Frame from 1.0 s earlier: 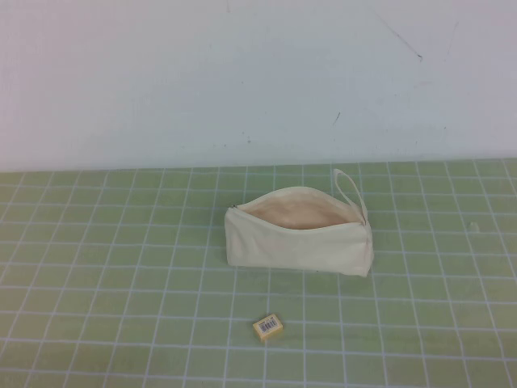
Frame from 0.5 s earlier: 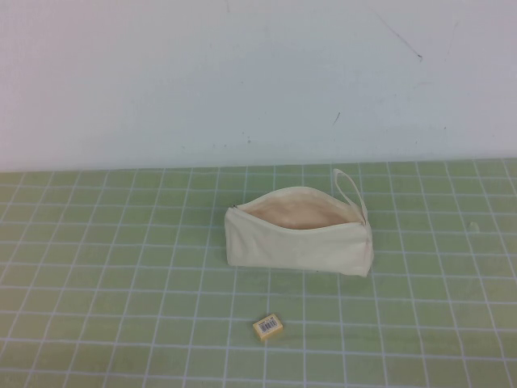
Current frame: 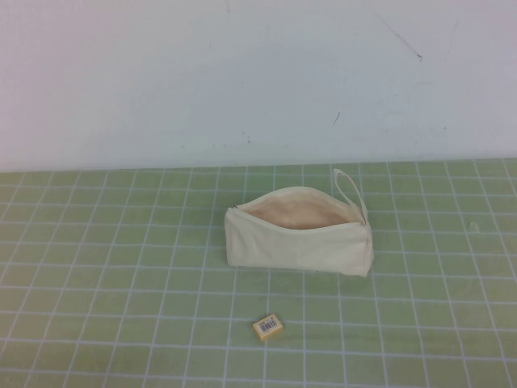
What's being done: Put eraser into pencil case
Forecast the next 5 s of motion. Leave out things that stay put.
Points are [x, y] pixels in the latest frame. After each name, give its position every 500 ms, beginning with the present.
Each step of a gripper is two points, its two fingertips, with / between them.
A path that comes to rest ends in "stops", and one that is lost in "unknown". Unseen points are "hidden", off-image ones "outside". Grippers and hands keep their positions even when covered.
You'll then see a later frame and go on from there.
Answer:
robot's right gripper: outside outside outside outside [408, 294]/[408, 294] [277, 320]/[296, 304] [252, 328]/[279, 309] [254, 336]/[273, 322] [255, 248]/[277, 232] [276, 198]/[296, 185] [286, 195]/[312, 179]

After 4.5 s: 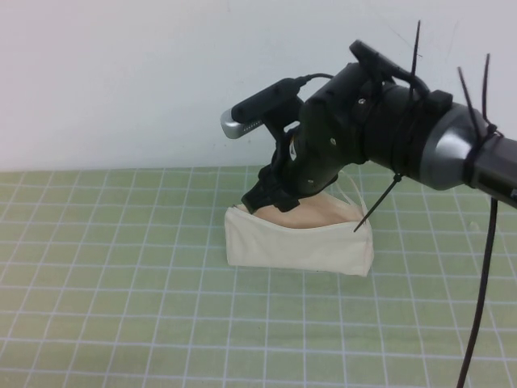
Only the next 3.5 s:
robot's right gripper: [276, 198]/[296, 185] [286, 195]/[312, 179] [381, 192]/[381, 192] [457, 268]/[458, 268] outside outside outside outside

